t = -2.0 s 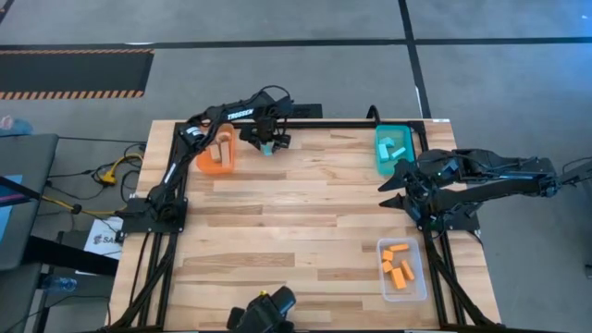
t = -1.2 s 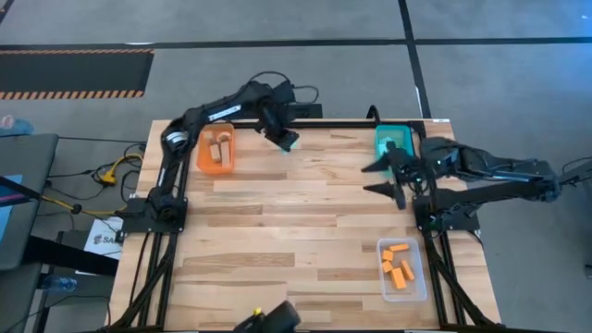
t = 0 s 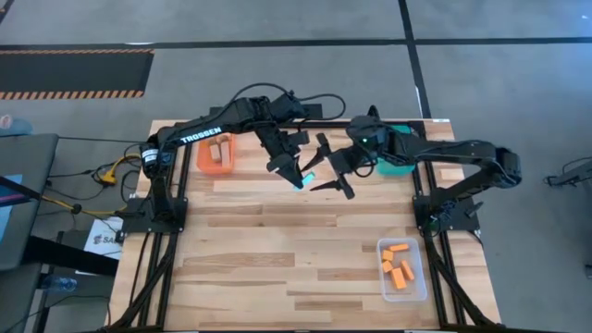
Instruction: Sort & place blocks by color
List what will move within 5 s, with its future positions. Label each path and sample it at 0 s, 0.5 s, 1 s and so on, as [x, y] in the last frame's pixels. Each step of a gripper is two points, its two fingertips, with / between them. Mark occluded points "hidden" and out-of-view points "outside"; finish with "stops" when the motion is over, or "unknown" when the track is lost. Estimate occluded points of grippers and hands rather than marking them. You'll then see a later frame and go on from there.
teal block: [303, 181] [303, 183] [353, 167] [395, 154] [395, 154] hidden [400, 167] [400, 167] [400, 167] hidden hidden
robot's left gripper: [302, 184]/[301, 185] [301, 184]/[300, 186] [277, 150]/[282, 161] [261, 123]/[267, 136] [261, 124]/[266, 137] [261, 125]/[266, 138] [251, 109]/[257, 124] [234, 104]/[242, 118] [227, 123]/[232, 135] [214, 142]/[216, 147] [213, 153]/[213, 153]
robot's right gripper: [310, 192]/[301, 173] [306, 186]/[304, 182] [342, 175]/[341, 172] [388, 142]/[390, 140] [397, 158]/[399, 156] [395, 162]/[400, 156] [390, 163]/[399, 153] [360, 148]/[365, 137] [343, 147]/[343, 135] [353, 158]/[353, 155] [354, 166]/[354, 165]

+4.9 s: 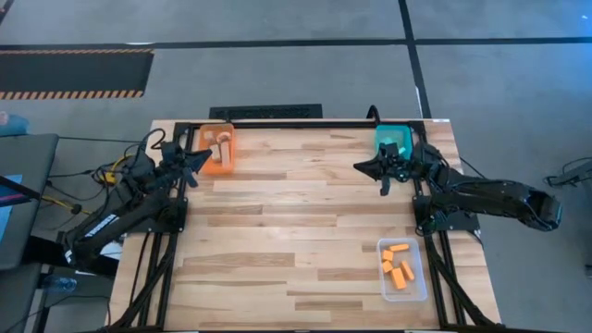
robot's left gripper: [213, 151]/[213, 151] [214, 149]/[214, 149] [223, 159]/[223, 159] [230, 174]/[230, 174] stops
robot's right gripper: [354, 165]/[354, 165] [360, 168]/[360, 168] [360, 176]/[360, 176] [364, 182]/[364, 182] stops

